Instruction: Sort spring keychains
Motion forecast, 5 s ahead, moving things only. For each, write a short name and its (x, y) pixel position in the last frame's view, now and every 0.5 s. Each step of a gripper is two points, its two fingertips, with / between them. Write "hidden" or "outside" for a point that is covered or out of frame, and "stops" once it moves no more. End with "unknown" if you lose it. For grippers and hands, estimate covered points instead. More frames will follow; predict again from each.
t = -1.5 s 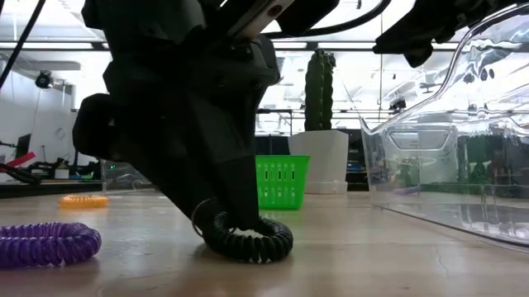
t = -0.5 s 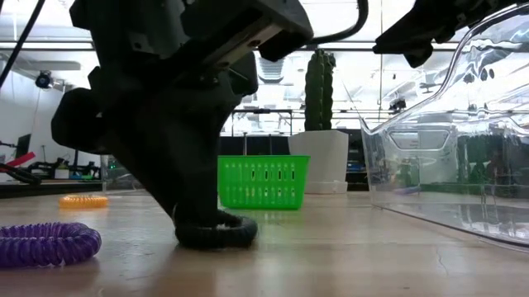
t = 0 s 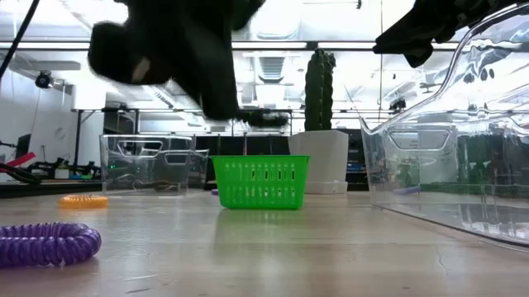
black spring keychain: (255, 118) hidden hidden (192, 72) (175, 121) (157, 151) (161, 173) (166, 180) stops
robot's left gripper: (226, 113)/(227, 113) outside outside (189, 51)/(189, 51) (164, 122)/(164, 122) (153, 149)/(153, 149) (161, 172)/(161, 172) stops

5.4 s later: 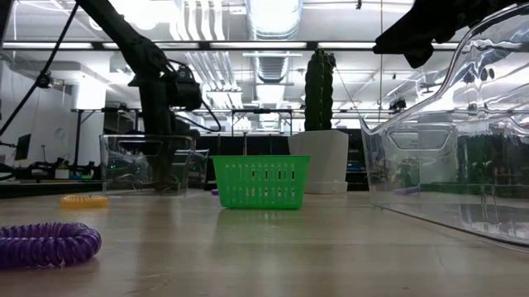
robot's left gripper: (161, 175)/(164, 175) (160, 173)/(170, 173) (174, 130)/(184, 127) (239, 81)/(247, 72) (249, 126)/(259, 123) (244, 152)/(252, 152) (237, 170)/(243, 172) (224, 173)/(228, 175) (227, 167)/(228, 171) (223, 163)/(229, 165) (241, 170)/(248, 172)

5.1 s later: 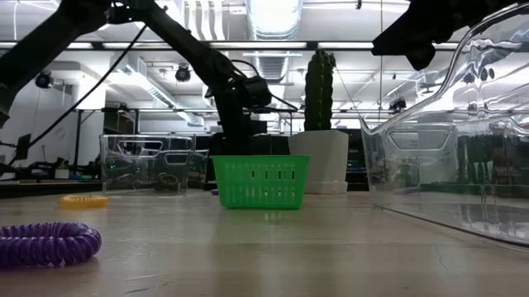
robot's left gripper: (241, 172)/(249, 174) (236, 184)/(244, 185) (239, 182)/(246, 184) (244, 182)/(252, 184) (244, 182)/(251, 184) (243, 188)/(250, 190) (243, 190)/(250, 192) (246, 191)/(247, 191) (251, 165)/(251, 165) (243, 108)/(243, 108) (248, 15)/(248, 14)

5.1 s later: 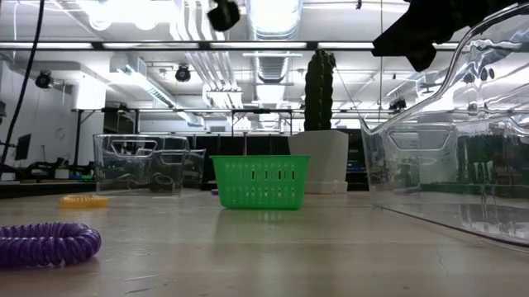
orange spring keychain: hidden hidden hidden (298, 45) (270, 118) (259, 162) (265, 173) (272, 173) (275, 186) (275, 195) (275, 195)
robot's left gripper: outside outside outside (306, 52)/(306, 52) (274, 125)/(275, 125) (258, 172)/(259, 172) (271, 170)/(274, 169) (271, 171)/(274, 170) (266, 173)/(277, 169) (181, 136)/(191, 131) (92, 154)/(105, 155)

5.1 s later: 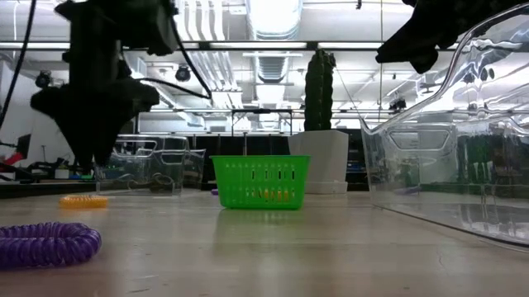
orange spring keychain: (83, 201) (83, 201) (80, 201) (77, 200) (74, 195) (92, 195) (140, 205) (169, 210) stops
robot's left gripper: (87, 162)/(101, 162) (82, 183)/(99, 181) (64, 201)/(81, 201) (61, 207)/(71, 208) (62, 201)/(69, 201) (124, 134)/(124, 134) (145, 116)/(145, 116) (181, 134)/(181, 134) (168, 156)/(172, 149) (171, 158)/(177, 148) (160, 172)/(172, 153)

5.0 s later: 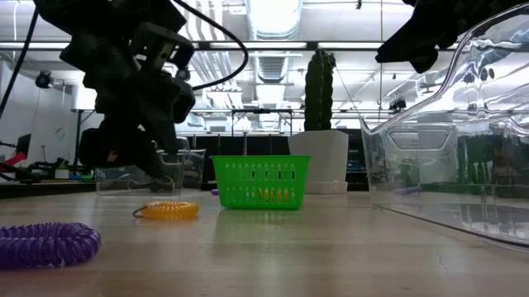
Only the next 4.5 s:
orange spring keychain: (169, 210) (169, 210) (169, 210) (169, 210) (169, 210) (165, 210) (143, 208) (162, 160) (193, 102) (223, 44)
robot's left gripper: (160, 172)/(172, 153) (164, 174)/(179, 157) (164, 186)/(181, 176) (151, 203)/(169, 197) (141, 228)/(159, 226) (128, 229)/(143, 230) (121, 226)/(129, 228) (120, 220)/(121, 220) (123, 182)/(123, 182) (204, 79)/(204, 79)

